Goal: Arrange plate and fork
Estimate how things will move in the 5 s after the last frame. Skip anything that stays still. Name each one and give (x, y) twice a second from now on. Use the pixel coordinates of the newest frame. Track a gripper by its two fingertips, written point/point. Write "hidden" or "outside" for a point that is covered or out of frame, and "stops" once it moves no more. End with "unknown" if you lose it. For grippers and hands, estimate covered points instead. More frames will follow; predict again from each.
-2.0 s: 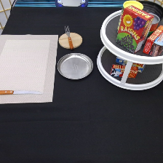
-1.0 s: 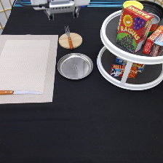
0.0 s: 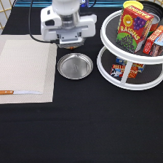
round metal plate: (75, 66) (75, 66) (75, 66) (74, 67) (68, 67) (59, 66) (49, 66) (40, 66) (32, 65) (24, 64) (23, 64)
gripper: (60, 46)/(79, 44) (63, 56)/(80, 54) (63, 64)/(80, 63) (63, 68)/(80, 66) (58, 68)/(74, 66) (48, 67)/(65, 67) (38, 67)/(55, 68) (30, 66)/(46, 68) (21, 64)/(38, 66) (14, 63)/(31, 66) (14, 62)/(30, 65)

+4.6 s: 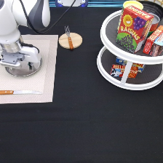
gripper: (14, 63)/(30, 65) (14, 62)/(30, 65) (16, 55)/(34, 57) (22, 47)/(40, 49) (33, 41)/(50, 44) (44, 34)/(61, 37) (53, 32)/(71, 33) (61, 31)/(78, 32) (60, 30)/(76, 28) (60, 34)/(75, 31) (63, 37)/(78, 35)

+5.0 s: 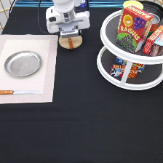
fork with wooden handle: (69, 38) (69, 38) (69, 38) (69, 38) (71, 38) (69, 35) (66, 31) (63, 30) (61, 29) (55, 29) (49, 28)
gripper: (63, 37)/(78, 35) (63, 40)/(77, 38) (63, 41)/(77, 39) (63, 41)/(78, 41) (67, 41)/(75, 41) (70, 40)/(73, 40) (62, 33)/(65, 32) (59, 32)/(61, 32) (58, 32)/(60, 32) (52, 31)/(54, 31) (44, 30)/(46, 31)

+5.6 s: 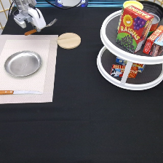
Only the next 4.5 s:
fork with wooden handle: (41, 28) (39, 31) (38, 34) (33, 34) (27, 35) (26, 37) (28, 39) stops
gripper: (37, 30)/(38, 31) (34, 36)/(35, 37) (34, 37)/(34, 38) (29, 34)/(29, 36) (23, 35)/(23, 37) (24, 37)/(23, 39) (26, 39)/(25, 41) (25, 40)/(25, 41) (23, 34)/(22, 42) (19, 22)/(16, 32)

